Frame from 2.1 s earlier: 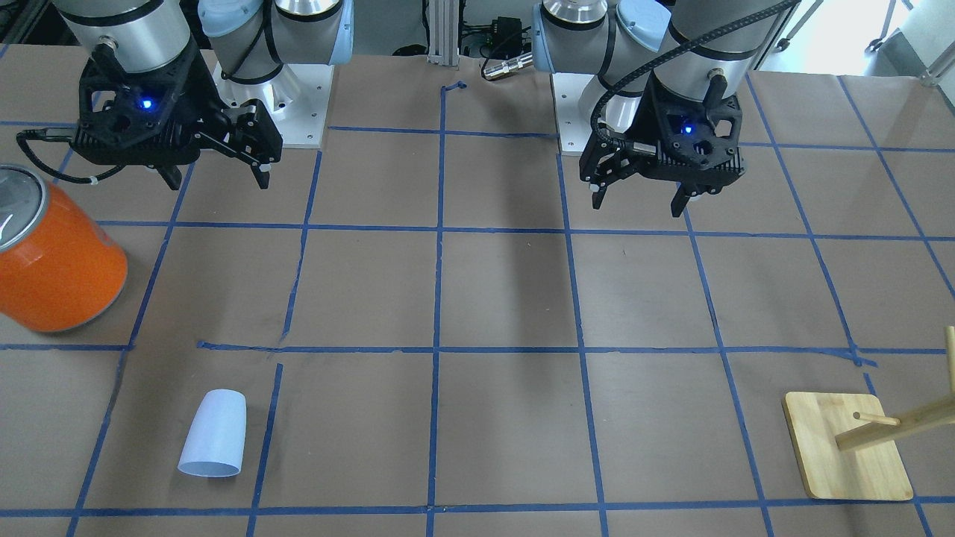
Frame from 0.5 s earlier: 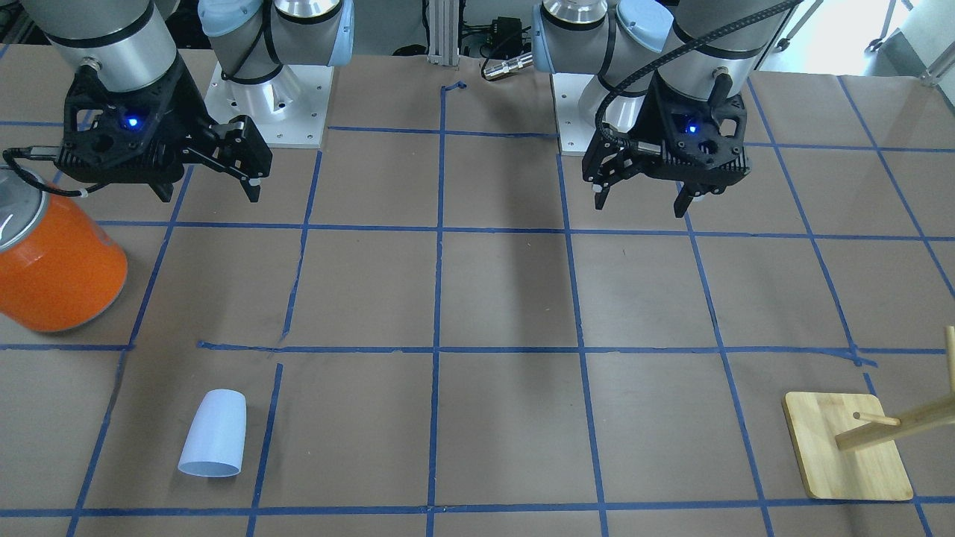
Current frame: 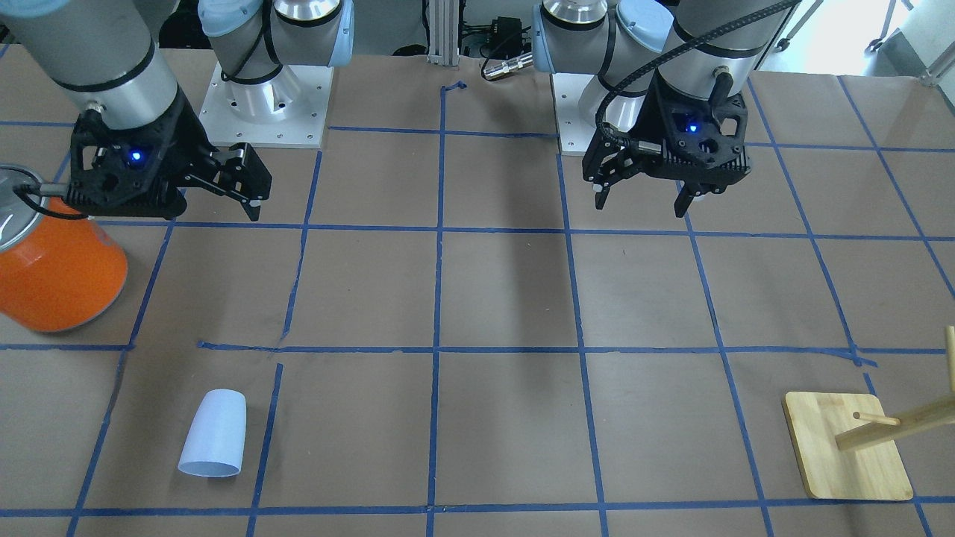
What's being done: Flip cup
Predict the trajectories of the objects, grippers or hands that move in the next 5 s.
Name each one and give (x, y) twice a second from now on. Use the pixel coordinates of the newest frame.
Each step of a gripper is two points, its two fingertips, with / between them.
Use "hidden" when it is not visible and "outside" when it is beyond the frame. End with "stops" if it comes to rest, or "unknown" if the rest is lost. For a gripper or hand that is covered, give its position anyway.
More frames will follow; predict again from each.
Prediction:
light blue cup: (213, 434) (213, 434) (213, 434) (213, 434) (213, 434) (225, 437) (238, 441) (262, 441) (355, 416) (448, 390) (484, 382)
robot's right gripper: (255, 215)/(177, 214) (251, 301)/(175, 302) (231, 390)/(158, 391) (234, 431)/(166, 432) (243, 436)/(179, 437) (250, 437)/(188, 438) (244, 443)/(192, 444) (293, 442)/(237, 457) (440, 398)/(409, 437) (480, 366)/(484, 409) (483, 363)/(497, 403)

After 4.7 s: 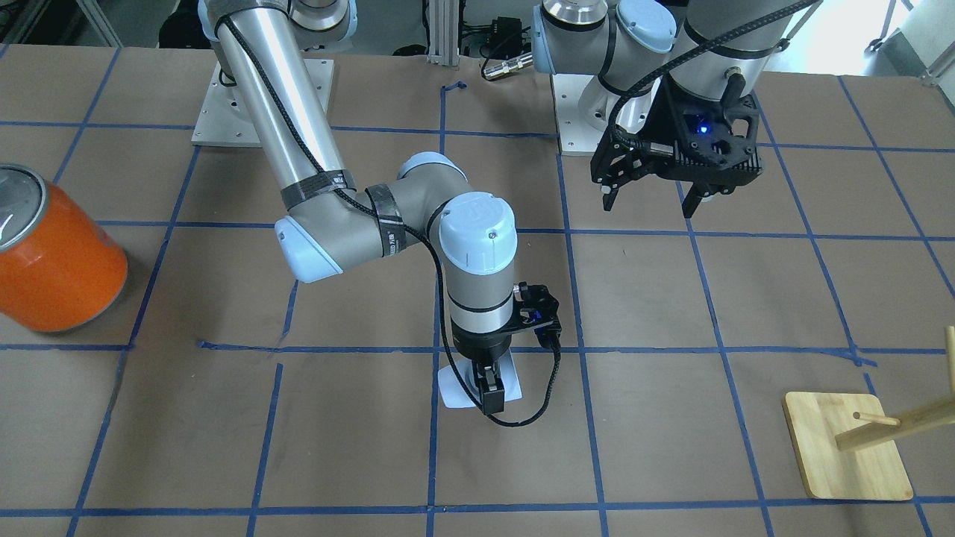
light blue cup: (479, 382) (486, 382) (486, 380) (486, 379) (486, 378) (486, 377) (486, 376) (485, 377) (484, 379) (488, 379) (553, 398)
robot's left gripper: (681, 214)/(609, 208) (683, 213)/(611, 208) (684, 213)/(611, 207) (691, 224)/(617, 219) (696, 269)/(622, 263) (643, 336)/(588, 324) (572, 362)/(533, 349) (526, 366)/(499, 355) (496, 368)/(483, 362) (491, 371)/(490, 371) (531, 407)/(529, 407)
robot's right gripper: (481, 365)/(489, 406) (484, 363)/(498, 403) (481, 360)/(493, 400) (481, 353)/(492, 401) (476, 332)/(466, 386) (404, 310)/(340, 344) (283, 319)/(202, 337) (236, 313)/(152, 326) (232, 313)/(147, 325) (225, 309)/(139, 321) (218, 295)/(127, 305)

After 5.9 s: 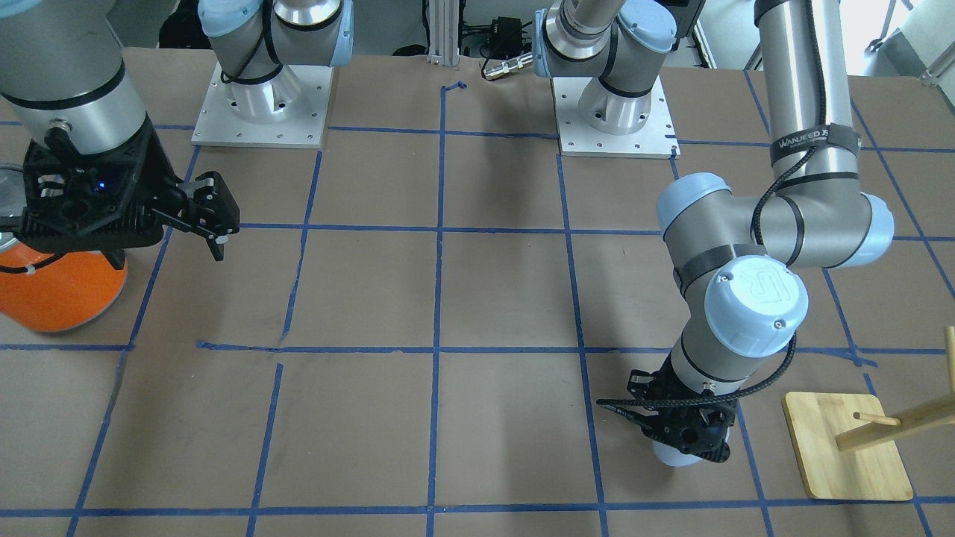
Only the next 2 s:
robot's left gripper: (664, 419)/(661, 418) (660, 415)/(657, 413) (687, 414)/(645, 399) (708, 356)/(636, 335) (694, 234)/(618, 220)
robot's right gripper: (218, 256)/(126, 264) (225, 226)/(137, 225) (233, 223)/(146, 221) (237, 222)/(152, 220) (242, 210)/(158, 209)

